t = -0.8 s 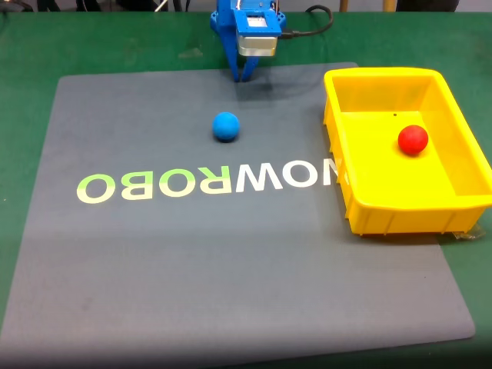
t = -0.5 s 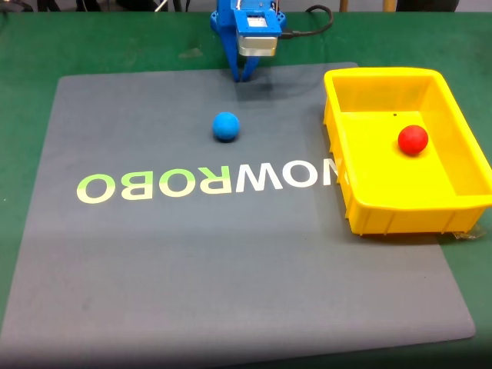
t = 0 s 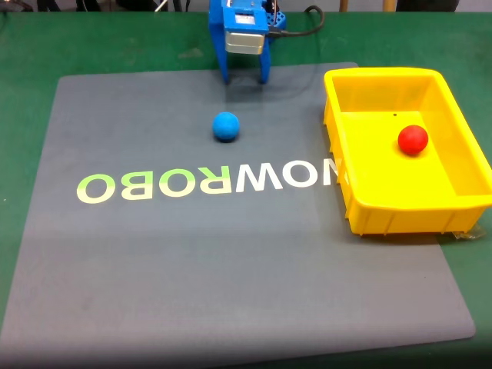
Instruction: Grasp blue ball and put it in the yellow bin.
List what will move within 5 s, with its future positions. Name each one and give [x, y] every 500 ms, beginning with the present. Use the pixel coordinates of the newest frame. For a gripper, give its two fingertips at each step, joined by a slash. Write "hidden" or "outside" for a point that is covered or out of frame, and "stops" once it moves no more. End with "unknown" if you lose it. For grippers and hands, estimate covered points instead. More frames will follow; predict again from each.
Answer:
blue ball: [226, 126] [226, 126] [226, 126] [226, 126] [223, 127] [266, 116] [341, 99] [415, 81] [415, 139] [419, 182] [427, 202]
blue robot gripper: [226, 82]/[264, 82] [218, 97]/[260, 98] [209, 112]/[255, 113] [201, 127]/[251, 128] [207, 137]/[237, 138] [257, 132]/[279, 131] [336, 115]/[358, 113] [414, 98]/[436, 95] [413, 109]/[445, 98] [377, 103]/[408, 91] [288, 74]/[300, 70]

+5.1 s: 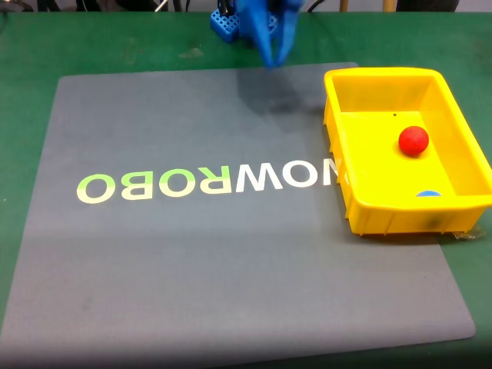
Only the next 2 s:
blue ball: [429, 206] [434, 207] [437, 207] stops
blue robot gripper: [270, 68]/[278, 65] [246, 83]/[252, 82] stops

